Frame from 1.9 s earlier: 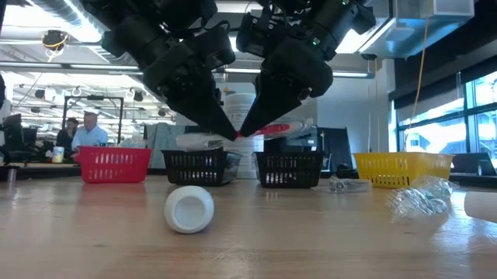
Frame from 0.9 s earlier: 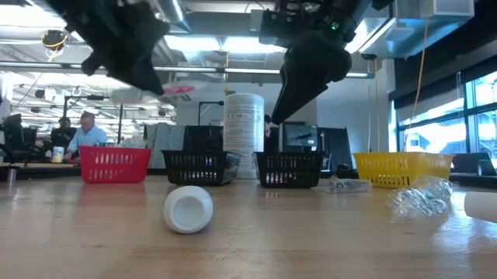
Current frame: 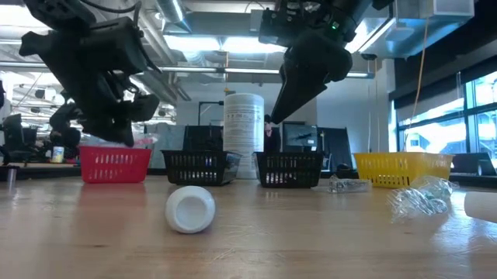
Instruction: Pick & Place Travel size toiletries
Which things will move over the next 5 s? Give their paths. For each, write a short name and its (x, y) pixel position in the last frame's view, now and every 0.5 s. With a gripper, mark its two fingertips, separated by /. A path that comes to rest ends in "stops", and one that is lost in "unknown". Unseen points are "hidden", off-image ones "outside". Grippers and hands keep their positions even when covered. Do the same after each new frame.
wrapped nail clipper: (349, 185) (349, 185) (349, 185) (349, 185) (349, 185) (349, 185) (349, 185) (343, 180) (334, 173) (306, 147) (273, 115)
robot's left gripper: (127, 145)/(132, 145) (134, 139)/(142, 138) (134, 147)/(140, 146) (137, 119)/(143, 118) (159, 71)/(162, 69) (159, 75)/(159, 73) (164, 89)/(164, 88) (168, 91)/(170, 89) (169, 90)/(171, 89) (209, 93)/(210, 90) (257, 107)/(260, 103)
robot's right gripper: (274, 122)/(274, 120) (275, 122)/(274, 121) (275, 122)/(274, 121) (303, 130)/(299, 130) (340, 83)/(334, 85) (353, 132)/(347, 132) (352, 171)/(339, 165) (360, 196)/(347, 188) (358, 195)/(357, 194) (283, 131)/(282, 131) (271, 116)/(271, 117)

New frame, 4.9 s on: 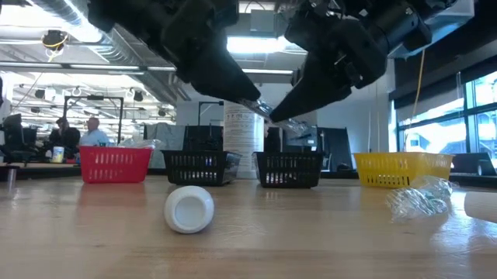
wrapped nail clipper: (273, 115) (273, 115) (271, 115) (231, 113) (212, 142) hidden hidden hidden hidden hidden hidden
white toothpaste tube: (189, 209) (189, 209) (189, 209) (189, 209) (189, 209) (189, 209) (189, 209) (189, 209) (189, 209) (190, 209) (201, 206)
robot's left gripper: (255, 103)/(257, 98) (260, 110)/(262, 107) (260, 110)/(261, 109) (226, 111)/(227, 111) (207, 135)/(210, 136) (202, 158)/(208, 160) (227, 118)/(231, 114) (202, 109)/(196, 101) (210, 124)/(180, 112) (225, 176)/(166, 183) (224, 215)/(170, 228)
robot's right gripper: (273, 119)/(272, 119) (269, 114)/(269, 115) (269, 114)/(267, 115) (298, 143)/(295, 146) (298, 142)/(294, 146) (299, 143)/(295, 146) (306, 140)/(299, 146) (346, 132)/(328, 144) (348, 131)/(331, 141) (345, 129)/(331, 140) (340, 128)/(329, 137)

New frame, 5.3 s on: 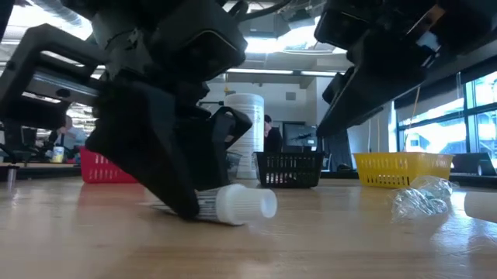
white toothpaste tube: (214, 205) (237, 194) (260, 183) (269, 179) (267, 177) (272, 133) (282, 131) hidden hidden hidden hidden
robot's left gripper: (220, 217)/(189, 222) (257, 198)/(251, 202) (274, 185)/(274, 187) (274, 186)/(275, 186) (277, 183)/(278, 183) (239, 126)/(242, 123) (193, 82)/(200, 81) (193, 80)/(200, 80) (194, 79)/(200, 80) (194, 79)/(200, 80) (199, 76)/(207, 75)
robot's right gripper: (328, 126)/(320, 135) (322, 173)/(305, 174) (311, 176)/(301, 174) (307, 176)/(303, 175) (306, 175)/(303, 174) (308, 143)/(306, 144) (304, 121)/(306, 120) (301, 153)/(305, 151) (304, 136)/(307, 139) (356, 111)/(345, 121) (408, 120)/(381, 129)

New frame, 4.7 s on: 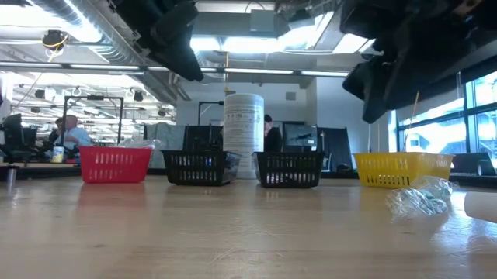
wrapped green toothbrush: (420, 198) (420, 198) (418, 199) (376, 160) (348, 52) (322, 36) (289, 41) (257, 48) (246, 52) (251, 55) (255, 53)
robot's left gripper: (194, 79)/(201, 79) (200, 76)/(207, 75) (201, 75)/(208, 75) (201, 76)/(208, 75) (197, 53)/(204, 53) (241, 20)/(239, 7) (252, 23)/(251, 10) (252, 21)/(251, 8) (251, 22)/(251, 17) (251, 27)/(251, 19) (251, 26)/(252, 21)
robot's right gripper: (385, 108)/(366, 121) (429, 148)/(392, 152) (429, 216)/(394, 206) (389, 187)/(382, 186) (324, 29)/(323, 30) (312, 19)/(311, 21) (274, 32)/(274, 35) (237, 29)/(238, 32) (230, 32)/(231, 34) (234, 38)/(235, 40) (242, 31)/(243, 33)

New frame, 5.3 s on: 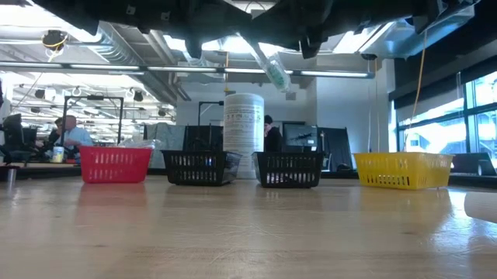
wrapped green toothbrush: (258, 50) (222, 68) (150, 99) (115, 121) (108, 134) (107, 139) (105, 142) stops
red plastic basket: (115, 164) (115, 164) (115, 164) (115, 164) (112, 164) (105, 164) (96, 164) stops
robot's left gripper: (251, 25)/(251, 23) (231, 58)/(232, 57) (156, 86)/(157, 85) (126, 106)/(127, 106) (119, 126)/(121, 126) (112, 141)/(115, 141) (113, 140)/(115, 141) (106, 142)/(113, 143) (98, 117)/(106, 121) (145, 97)/(150, 98) (181, 58)/(180, 54)
robot's right gripper: (242, 32)/(243, 34) (260, 33)/(266, 39) (281, 35)/(284, 41) (282, 39)/(285, 43) (282, 39)/(285, 43) (282, 37)/(283, 42) (282, 36)/(283, 42) (287, 45)/(286, 49) (283, 52)/(283, 54) (287, 57)/(286, 61) (321, 72)/(311, 86)

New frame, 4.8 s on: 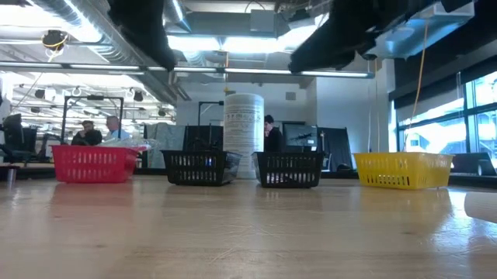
wrapped nail clipper: hidden hidden hidden hidden hidden hidden hidden (299, 61) (282, 53) (260, 43) (238, 33)
robot's left gripper: (171, 72)/(172, 69) (207, 52)/(204, 47) (238, 77)/(236, 71) (244, 92)/(243, 87) (245, 92)/(242, 88) (249, 99)/(248, 96) (244, 100)/(244, 96) (216, 59)/(216, 56) (230, 61)/(228, 53) (238, 50)/(238, 41) (246, 50)/(245, 39)
robot's right gripper: (291, 59)/(289, 67) (495, 93)/(440, 118) outside outside outside (427, 161)/(420, 158) (321, 136)/(321, 134) (300, 65)/(300, 65) (281, 37)/(281, 41) (267, 16)/(267, 21) (236, 25)/(237, 29)

